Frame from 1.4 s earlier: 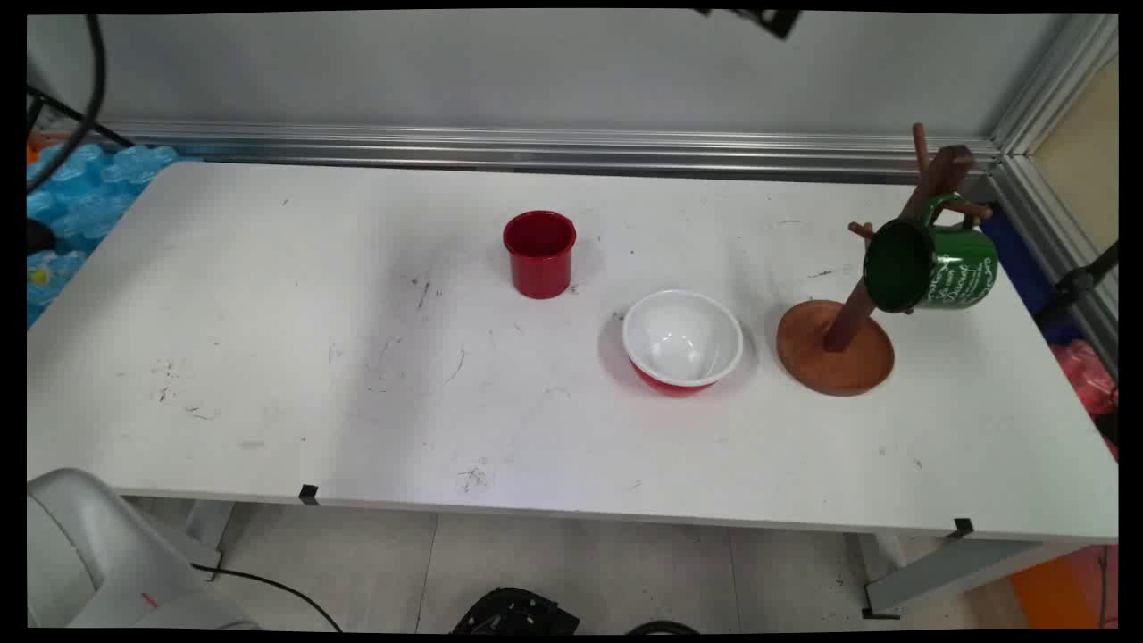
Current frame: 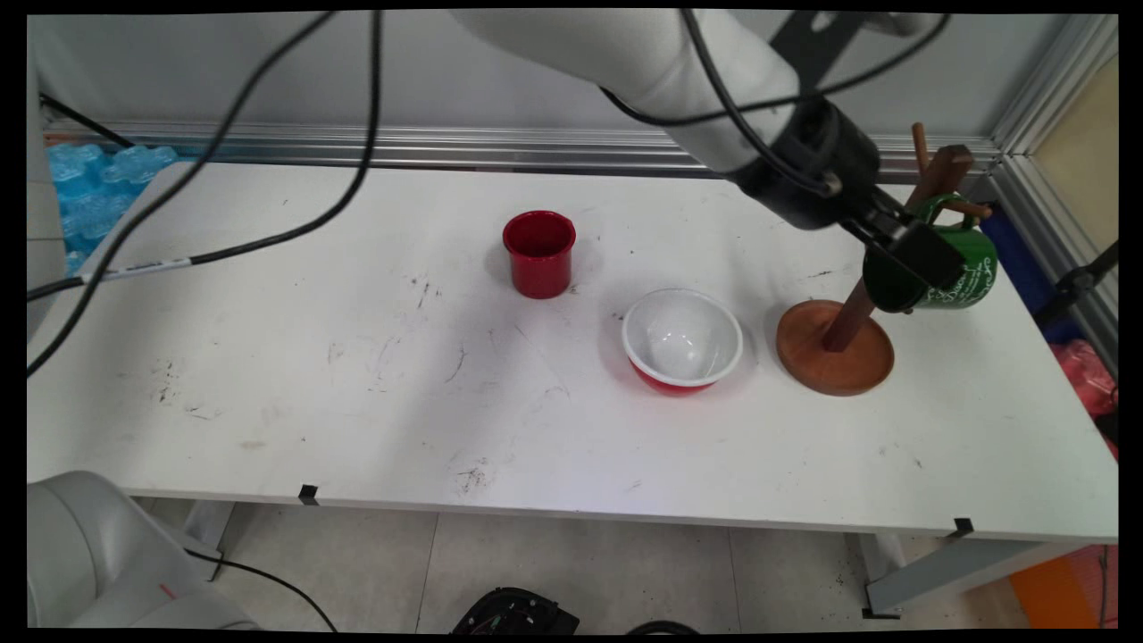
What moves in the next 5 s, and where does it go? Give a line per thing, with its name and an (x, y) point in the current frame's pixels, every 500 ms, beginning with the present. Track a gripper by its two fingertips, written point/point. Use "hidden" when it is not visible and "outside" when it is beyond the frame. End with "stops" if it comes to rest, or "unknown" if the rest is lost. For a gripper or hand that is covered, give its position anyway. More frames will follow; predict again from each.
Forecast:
green mug: (931, 261) (931, 261) (931, 261) (938, 265) (944, 266) (951, 264) (971, 255) (1014, 238) (1027, 228) (957, 213) (839, 192)
black robot gripper: (954, 279)/(898, 234) (982, 305)/(927, 256) (1003, 312)/(946, 265) (994, 307)/(964, 279) (989, 298)/(972, 281) (990, 289)/(979, 279) (1012, 280)/(1002, 269) (1060, 263)/(1049, 252) (1077, 255)/(1066, 243) (998, 238)/(985, 227) (877, 216)/(865, 207)

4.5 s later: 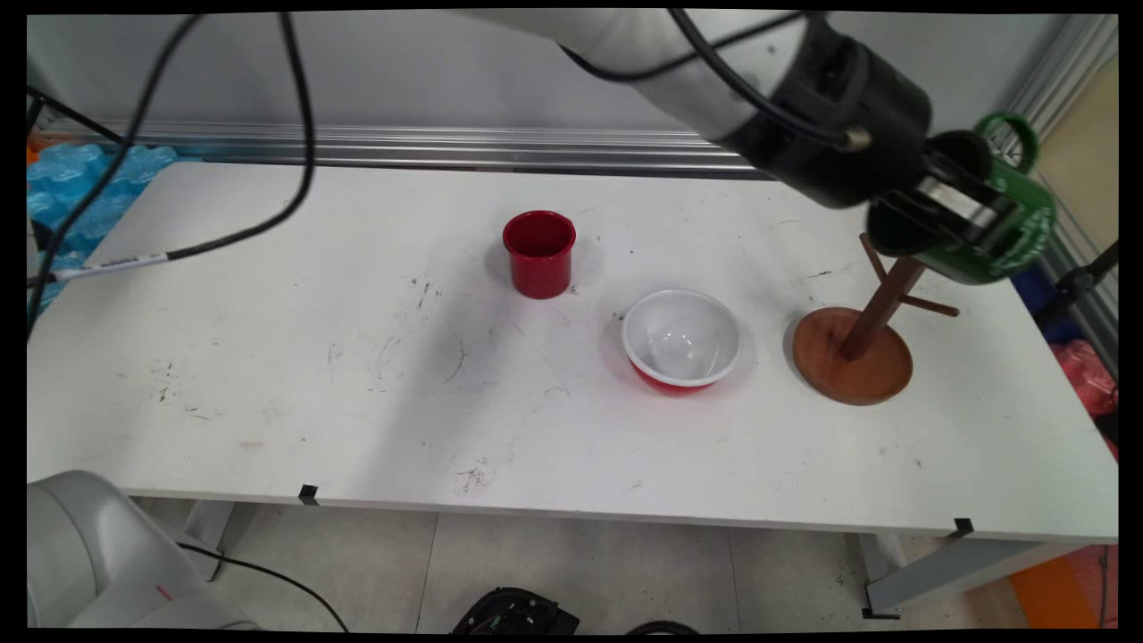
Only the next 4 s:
green mug: (964, 214) (847, 193) (732, 180) (641, 219) (571, 264) (541, 310) (534, 334) (529, 347) (527, 352)
black robot gripper: (1005, 239)/(993, 229) (885, 217)/(873, 209) (768, 203)/(757, 196) (674, 243)/(663, 236) (605, 287)/(595, 280) (579, 334)/(568, 326) (571, 359)/(559, 351) (568, 380)/(546, 363) (568, 393)/(534, 366)

